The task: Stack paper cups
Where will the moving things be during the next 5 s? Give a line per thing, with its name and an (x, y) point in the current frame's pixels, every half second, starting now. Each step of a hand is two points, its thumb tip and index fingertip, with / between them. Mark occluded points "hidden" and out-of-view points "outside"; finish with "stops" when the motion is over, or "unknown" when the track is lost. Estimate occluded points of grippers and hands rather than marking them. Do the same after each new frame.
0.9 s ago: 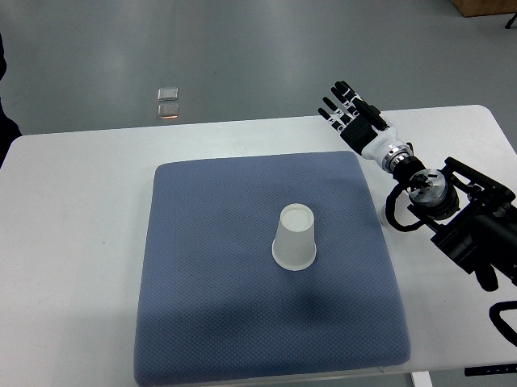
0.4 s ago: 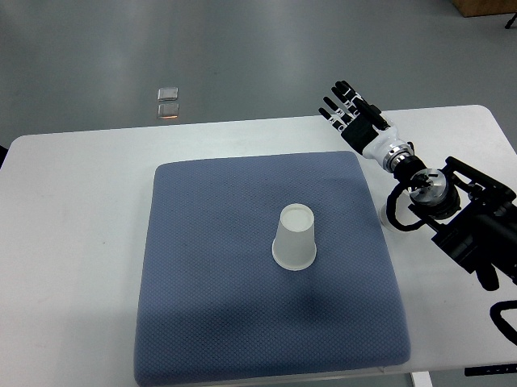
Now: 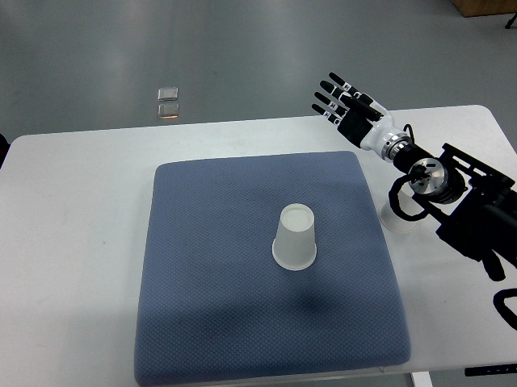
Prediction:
white paper cup: (403, 206) (403, 206) (403, 206) (403, 206) (403, 206) (403, 206) (403, 206) (403, 206) (403, 206) (403, 208) (406, 165)
black and white robot hand: (343, 97)/(330, 74) (314, 140)/(305, 102) (406, 175)/(366, 147) (432, 139)/(376, 102) (429, 145)/(389, 106) (425, 179)/(397, 142) (418, 206)/(394, 170) (419, 212)/(398, 176) (413, 213)/(393, 177) (411, 213)/(396, 191) (417, 168)/(397, 147)

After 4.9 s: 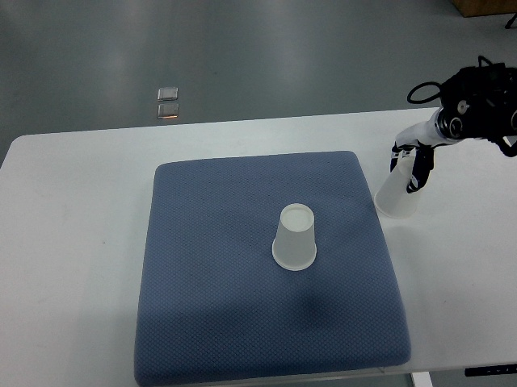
white paper cup: (399, 189) (432, 70) (359, 112) (286, 153) (280, 180) (289, 193) (296, 202) (298, 212) (295, 235) stops
black and white robot hand: (409, 192)/(392, 171) (451, 72)/(420, 50) (375, 114)/(344, 93) (299, 157)/(269, 135) (293, 184)/(263, 162) (301, 197)/(273, 175) (308, 206)/(281, 184) (311, 217)/(284, 193) (309, 219)/(281, 192) (318, 132)/(308, 103) (335, 54)/(344, 29)

